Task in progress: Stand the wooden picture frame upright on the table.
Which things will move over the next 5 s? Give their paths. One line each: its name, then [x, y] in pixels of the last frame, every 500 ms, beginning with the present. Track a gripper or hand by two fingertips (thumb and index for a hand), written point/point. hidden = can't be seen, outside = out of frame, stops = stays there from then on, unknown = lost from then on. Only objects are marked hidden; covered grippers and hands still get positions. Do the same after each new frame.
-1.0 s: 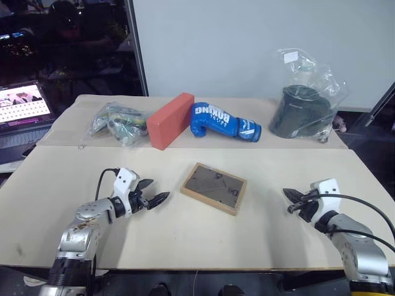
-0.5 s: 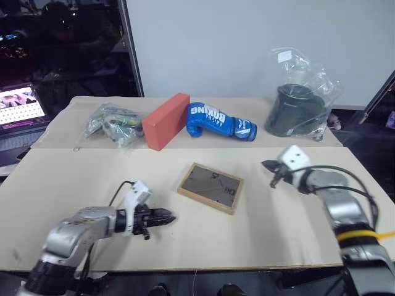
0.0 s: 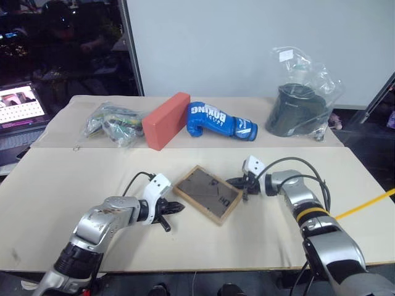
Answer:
wooden picture frame: [208, 194] [195, 208] [193, 208] [195, 208] [197, 209] [201, 209] [200, 194] [200, 194] [193, 203] [194, 194] [199, 195]
left gripper: [185, 207]/[183, 205] [169, 206]/[168, 204] [171, 205]/[169, 204] [184, 210]/[181, 211] [196, 216]/[192, 218] [198, 223]/[194, 224] [195, 208]/[191, 210] [194, 208]/[190, 210] [186, 218]/[183, 219] [185, 204]/[181, 207] [191, 202]/[187, 205]
right gripper: [226, 181]/[226, 180] [218, 202]/[219, 200] [217, 204]/[219, 202] [218, 207]/[219, 205] [218, 211]/[220, 209] [222, 207]/[223, 205] [208, 184]/[212, 171] [193, 211]/[201, 184] [206, 214]/[209, 186] [238, 192]/[251, 170] [217, 187]/[220, 162]
human hand: outside outside outside outside [19, 146]/[16, 140] [19, 147]/[15, 141] [13, 149]/[9, 144] [9, 144]/[6, 139] [4, 146]/[2, 142] [5, 142]/[9, 138] [15, 144]/[9, 138]

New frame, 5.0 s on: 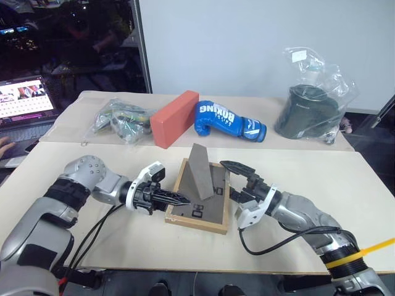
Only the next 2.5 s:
wooden picture frame: [199, 195] [193, 197] [215, 160] [225, 156] [219, 167] [223, 169]
left gripper: [191, 202]/[187, 205] [184, 205]/[181, 208] [148, 170]/[146, 159] [164, 174]/[152, 160] [166, 181]/[156, 169] [166, 185]/[154, 174]
right gripper: [217, 187]/[220, 162] [212, 177]/[213, 170] [220, 178]/[225, 169] [221, 180]/[225, 177] [220, 196]/[226, 191] [244, 223]/[252, 212]
human hand: [15, 144]/[9, 138] [13, 149]/[9, 144] [19, 149]/[14, 144] [16, 150]/[11, 145] [16, 151]/[11, 145] [19, 149]/[15, 143]

